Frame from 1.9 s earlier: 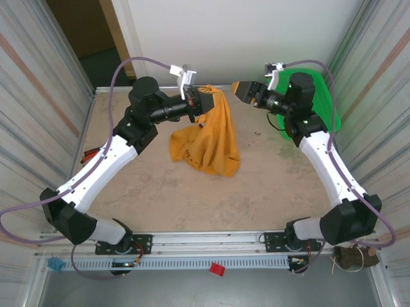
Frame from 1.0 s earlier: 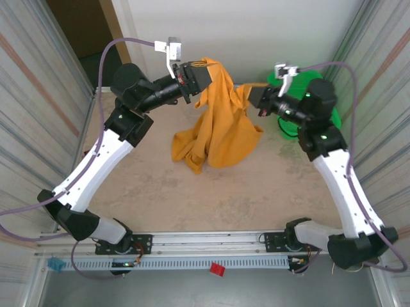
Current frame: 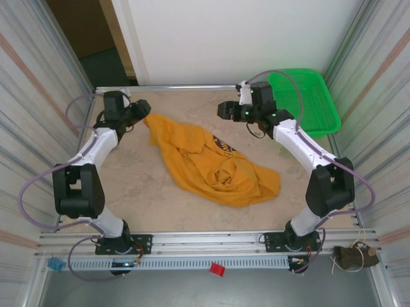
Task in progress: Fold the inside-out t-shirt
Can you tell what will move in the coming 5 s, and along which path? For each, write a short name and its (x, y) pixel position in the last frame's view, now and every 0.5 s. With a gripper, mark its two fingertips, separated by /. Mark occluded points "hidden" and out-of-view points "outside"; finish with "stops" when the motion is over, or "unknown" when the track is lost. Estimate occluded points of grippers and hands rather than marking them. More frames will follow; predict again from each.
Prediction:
orange t-shirt: (209, 164) (210, 166) (209, 165) (212, 166) (214, 166) (209, 163) (211, 161) (212, 159) (216, 159) (220, 163) (219, 161)
robot's left gripper: (142, 110)/(149, 106) (171, 120)/(187, 117) (184, 141)/(200, 138) (198, 155)/(214, 155) (208, 153)/(218, 152) (210, 121)/(210, 121) (213, 116)/(213, 116) (213, 115)/(213, 115) (191, 115)/(200, 111) (211, 135)/(224, 139) (230, 133)/(232, 134)
robot's right gripper: (218, 109)/(228, 110) (223, 148)/(236, 147) (228, 166)/(228, 166) (231, 133)/(231, 133) (232, 138)/(232, 138) (245, 146)/(249, 147) (229, 141)/(240, 137) (230, 144)/(230, 144) (235, 125)/(235, 125) stops

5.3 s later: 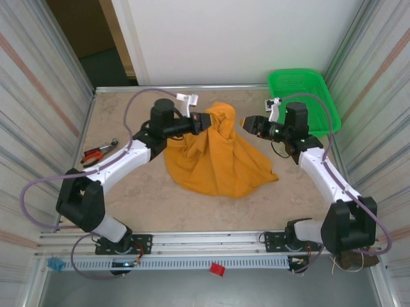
orange t-shirt: (216, 157) (214, 152) (213, 154) (213, 155) (214, 154) (216, 154) (217, 155) (217, 155) (217, 157) (215, 148) (215, 150)
robot's left gripper: (215, 119)/(215, 119) (216, 114)/(216, 114) (216, 116)/(217, 116) (215, 117)/(216, 117) (215, 117)/(216, 117) (207, 118)/(213, 118) (211, 121)/(219, 125) (225, 122)/(228, 124) (226, 115)/(226, 115) (224, 96)/(224, 96) (221, 98)/(221, 98)
robot's right gripper: (241, 122)/(247, 124) (233, 126)/(246, 125) (217, 126)/(232, 123) (215, 130)/(235, 123) (226, 121)/(230, 120) (236, 113)/(236, 113) (234, 115)/(234, 115) (233, 117)/(233, 117) (236, 120)/(244, 121) (231, 139)/(244, 142) (238, 110)/(252, 107)

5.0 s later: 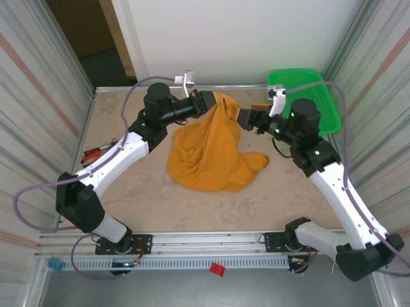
robot's left gripper: (221, 98)/(221, 98) (221, 100)/(221, 100) (204, 105)/(210, 102) (212, 116)/(221, 119) (223, 119)/(232, 119) (232, 117)/(232, 117) (228, 98)/(228, 98) (229, 101)/(229, 101) (232, 104)/(232, 104) (208, 103)/(220, 105) (209, 117)/(222, 124)
robot's right gripper: (238, 110)/(251, 107) (233, 105)/(233, 105) (236, 112)/(236, 112) (236, 105)/(236, 105) (237, 106)/(237, 106) (237, 108)/(237, 108) (227, 131)/(236, 132) (234, 121)/(245, 121) (219, 126)/(230, 123) (228, 124)/(228, 124) (228, 124)/(228, 124)

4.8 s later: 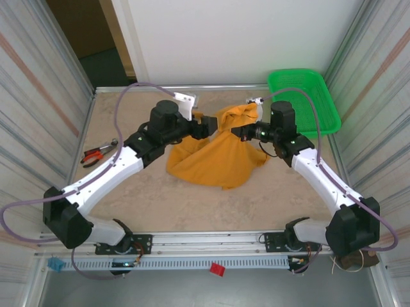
robot's left gripper: (204, 115)/(218, 120) (214, 114)/(227, 120) (222, 105)/(222, 105) (224, 106)/(224, 106) (220, 109)/(220, 109) (220, 109)/(220, 109) (204, 109)/(211, 107) (218, 126)/(228, 130) (223, 128)/(224, 128) (224, 122)/(224, 122) (221, 114)/(221, 114)
robot's right gripper: (228, 124)/(228, 124) (228, 125)/(228, 125) (237, 123)/(237, 123) (244, 124)/(252, 125) (220, 128)/(233, 121) (230, 123)/(230, 123) (238, 122)/(238, 122) (237, 121)/(237, 121) (233, 124)/(233, 124) (234, 119)/(235, 118) (245, 117)/(256, 117)

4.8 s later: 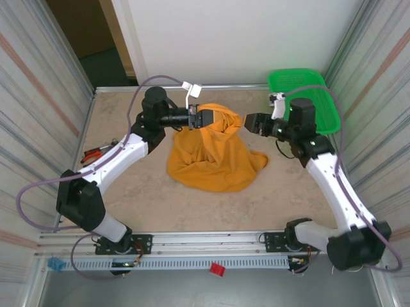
orange t-shirt: (215, 153) (214, 152) (214, 149) (213, 150) (213, 149) (213, 149) (213, 148) (216, 150) (220, 156) (220, 168) (217, 153)
robot's left gripper: (222, 116)/(222, 116) (221, 113)/(221, 113) (215, 115)/(219, 115) (219, 111)/(219, 111) (222, 107)/(222, 107) (222, 106)/(222, 106) (220, 105)/(220, 105) (215, 113)/(215, 113) (179, 124)/(190, 121) (184, 141)/(198, 140) (184, 119)/(185, 119)
robot's right gripper: (244, 118)/(253, 119) (226, 123)/(235, 124) (230, 117)/(230, 117) (228, 118)/(229, 119) (234, 113)/(242, 112) (230, 116)/(235, 113) (230, 113)/(230, 113) (241, 110)/(241, 110) (257, 114)/(257, 114) (270, 164)/(270, 164) (267, 126)/(267, 126)

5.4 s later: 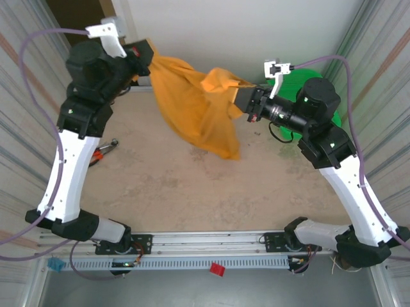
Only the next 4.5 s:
orange t-shirt: (198, 104) (182, 126) (196, 152) (199, 151) (200, 150) (205, 148) (222, 139) (224, 144) stops
robot's left gripper: (150, 42)/(150, 42) (169, 25)/(169, 25) (174, 102)/(185, 98) (171, 180)/(184, 176) (161, 199)/(176, 191) (167, 187)/(167, 187) (150, 138)/(155, 137) (165, 171)/(174, 169) (171, 172)/(180, 170) (174, 170)/(174, 170)
robot's right gripper: (232, 88)/(232, 88) (228, 99)/(228, 99) (250, 131)/(250, 131) (255, 129)/(255, 129) (258, 123)/(258, 123) (264, 132)/(264, 132) (284, 158)/(284, 158) (276, 158)/(276, 158) (276, 157)/(276, 157) (280, 152)/(280, 152)

